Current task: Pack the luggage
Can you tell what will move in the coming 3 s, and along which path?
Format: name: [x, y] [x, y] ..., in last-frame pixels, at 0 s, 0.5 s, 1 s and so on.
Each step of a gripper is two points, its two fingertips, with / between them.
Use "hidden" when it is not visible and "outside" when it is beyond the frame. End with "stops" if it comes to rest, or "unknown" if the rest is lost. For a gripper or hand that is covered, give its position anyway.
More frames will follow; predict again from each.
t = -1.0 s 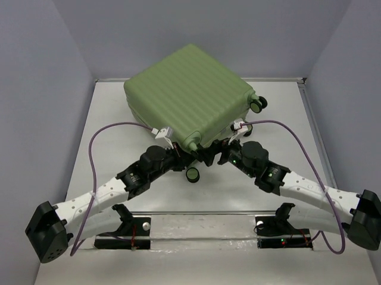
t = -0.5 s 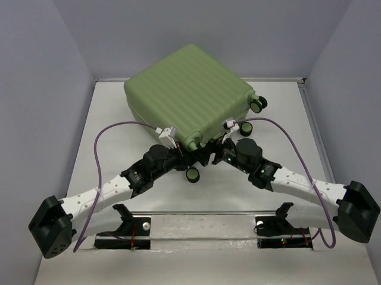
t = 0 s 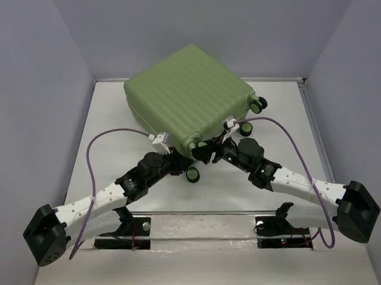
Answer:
green hard-shell suitcase: [190, 102] [190, 102] [190, 102] [190, 102] [190, 105] [192, 109] [193, 111]
robot's left gripper: [190, 160]/[193, 160] [181, 167]/[192, 168] [186, 162]/[193, 162] [186, 161]/[186, 161] [175, 164]/[175, 164] [163, 161]/[172, 159] [129, 130]/[146, 124]
robot's right gripper: [193, 147]/[201, 142] [193, 147]/[202, 141] [192, 148]/[200, 142] [191, 148]/[199, 142] [199, 156]/[207, 149] [203, 160]/[211, 152] [205, 165]/[214, 155]

